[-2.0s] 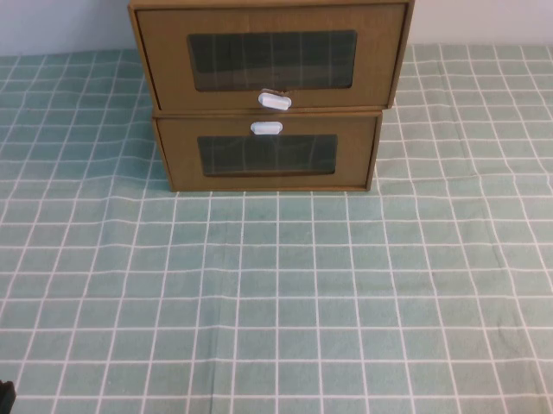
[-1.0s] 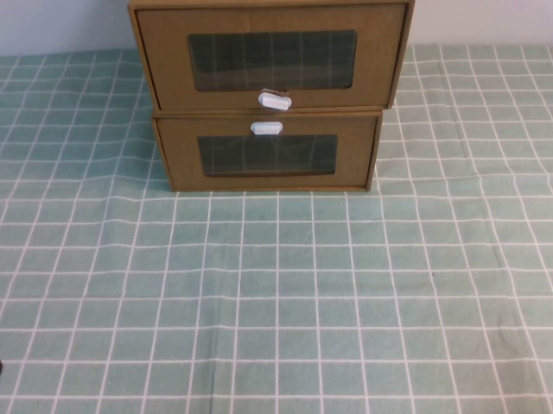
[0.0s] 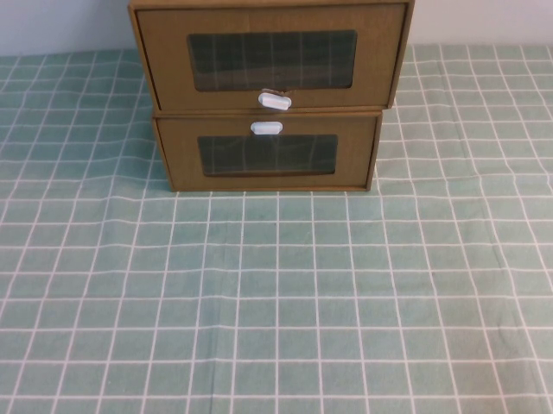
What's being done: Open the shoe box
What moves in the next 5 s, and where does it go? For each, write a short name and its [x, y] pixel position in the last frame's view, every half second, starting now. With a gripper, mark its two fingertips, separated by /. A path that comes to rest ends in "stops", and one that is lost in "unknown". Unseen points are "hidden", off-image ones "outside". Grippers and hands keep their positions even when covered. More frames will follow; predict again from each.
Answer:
brown cardboard shoe box drawer with window and white handle: [273, 59] [273, 59] [273, 59] [273, 59] [273, 59] [274, 62] [276, 70] [276, 69] [276, 68] [276, 62] [276, 62]
right gripper: outside outside outside outside [380, 164]/[404, 108] [290, 160]/[319, 125] [260, 134]/[293, 114] [262, 110]/[290, 98] [266, 106]/[284, 100] [257, 166]/[283, 152] [259, 141]/[292, 119]

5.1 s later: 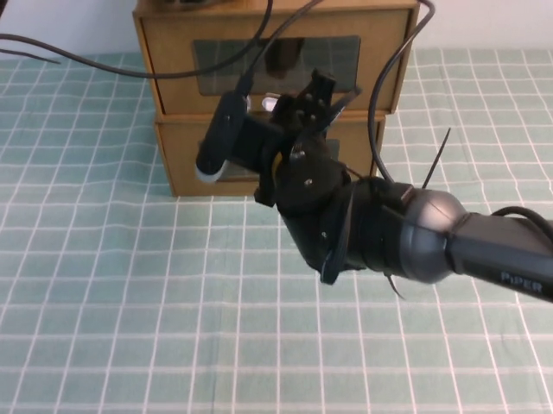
brown cardboard shoe box drawer with window and white handle: [276, 63] [273, 69] [274, 72] [279, 84] [277, 119] [271, 139] [277, 137] [271, 138] stops
right gripper: [260, 131]/[294, 108] [263, 109]/[286, 101] [270, 118]/[280, 116] [275, 145]/[285, 142] [271, 226]/[282, 224] [261, 269]/[272, 267] [269, 268]/[284, 260] [251, 289]/[285, 259] outside outside outside

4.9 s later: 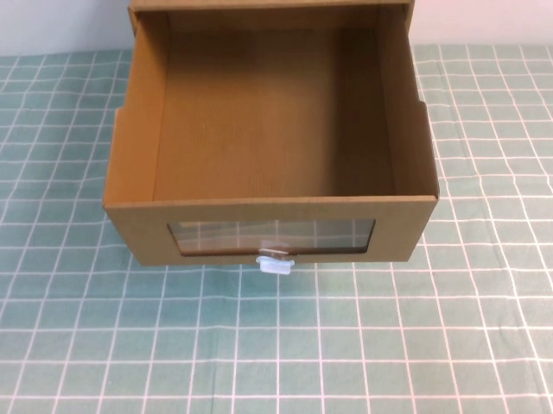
left gripper: outside [0, 344]/[7, 345] outside [7, 380]/[19, 384] stops

